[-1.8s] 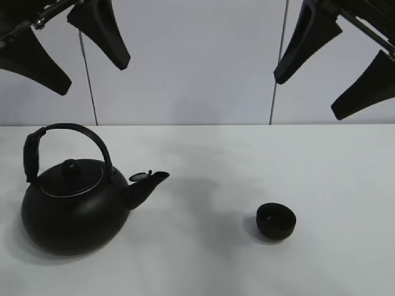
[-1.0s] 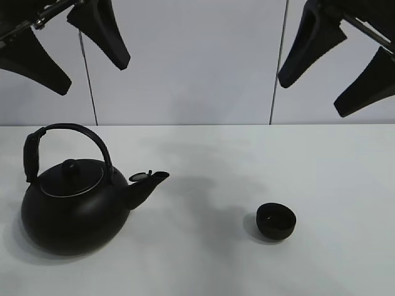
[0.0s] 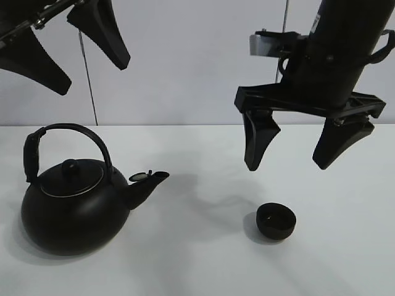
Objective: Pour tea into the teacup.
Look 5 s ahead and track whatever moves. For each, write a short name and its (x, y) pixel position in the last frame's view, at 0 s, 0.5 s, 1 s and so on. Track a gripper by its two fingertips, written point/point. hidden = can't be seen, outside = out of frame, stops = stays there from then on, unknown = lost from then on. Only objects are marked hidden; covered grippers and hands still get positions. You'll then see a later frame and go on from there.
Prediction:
small black teacup: (276, 221) (276, 221) (276, 221) (276, 221) (270, 222) (258, 187) (236, 187) (207, 209) (205, 214) (205, 218) (205, 218)
right gripper: (252, 169)/(322, 167) (248, 190)/(316, 185) (243, 210)/(311, 204) (239, 231)/(307, 222) (250, 231)/(293, 226) (239, 194)/(280, 191) (216, 194)/(257, 191) (189, 218)/(229, 213) (187, 223)/(228, 218) (184, 227)/(231, 220) (188, 212)/(245, 205)

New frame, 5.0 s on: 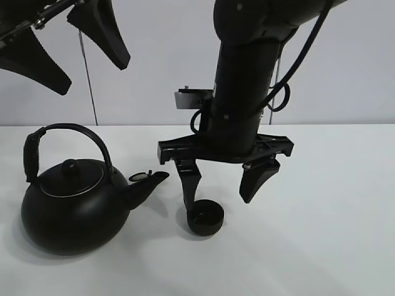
left gripper: (65, 92)/(125, 67) (65, 92)/(125, 67) (65, 92)/(125, 67) (65, 92)/(125, 67) (65, 92)/(125, 67) (65, 92)/(125, 67) (67, 88)/(126, 63) (73, 74)/(130, 52) outside outside outside
right gripper: (189, 208)/(246, 202) (224, 164)/(282, 163) (258, 131)/(317, 140) (273, 113)/(333, 127) (269, 103)/(329, 120) (266, 98)/(325, 117) stops

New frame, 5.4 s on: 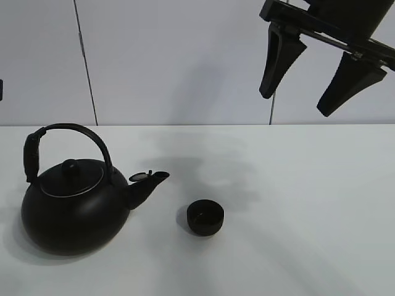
black teapot: (81, 199) (81, 199) (81, 199) (81, 199) (79, 199) (77, 199) (93, 180) (112, 160) (124, 156) (131, 161) (125, 164)
left gripper: outside outside (21, 158)/(50, 132) (41, 171)/(59, 144) (44, 176)/(52, 147) (48, 180)/(45, 151) (66, 157)/(61, 130) (86, 130)/(80, 106) (104, 128)/(94, 101) (120, 140)/(104, 107) (114, 147)/(102, 109)

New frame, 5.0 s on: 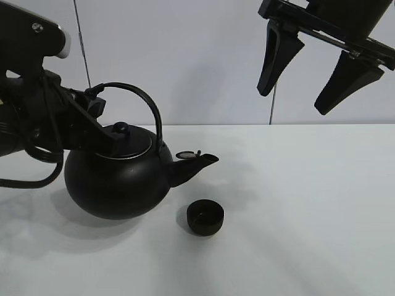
black teapot: (125, 163) (121, 166) (116, 169) (112, 170) (109, 168) (122, 168) (118, 171) (114, 174) (110, 177) (109, 176) (111, 173)
left gripper: (115, 147)/(102, 109) (110, 150)/(99, 111) (106, 153)/(95, 113) (102, 154)/(90, 115) (103, 146)/(82, 116) (109, 149)/(96, 114) (107, 155)/(96, 115) (105, 160)/(95, 116) (102, 165)/(94, 118) (102, 162)/(93, 118) (105, 158)/(94, 117)

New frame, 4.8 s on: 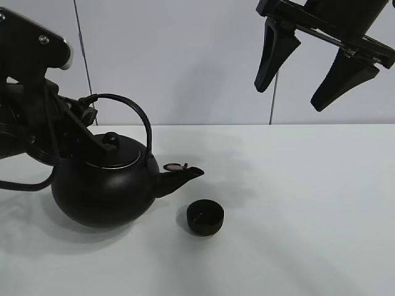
black teapot: (112, 172) (108, 176) (105, 180) (104, 182) (104, 182) (105, 181) (108, 176) (118, 163) (103, 177) (98, 182) (98, 197)
left gripper: (105, 157)/(94, 117) (104, 162)/(94, 117) (102, 167)/(95, 120) (102, 170)/(95, 122) (102, 170)/(95, 122) (102, 168)/(95, 121) (103, 162)/(95, 117) (103, 141)/(86, 112) (83, 155)/(67, 127) (79, 161)/(64, 132) (81, 179)/(66, 146)

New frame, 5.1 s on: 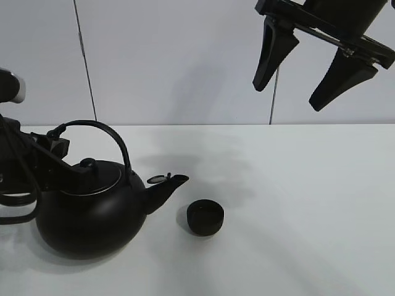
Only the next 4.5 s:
left gripper: (81, 182)/(66, 149) (82, 186)/(66, 151) (82, 186)/(66, 150) (84, 181)/(68, 147) (88, 178)/(76, 143) (78, 182)/(71, 149) (49, 168)/(50, 142) (77, 91)/(72, 65) (92, 61)/(115, 36) (91, 84)/(137, 61)

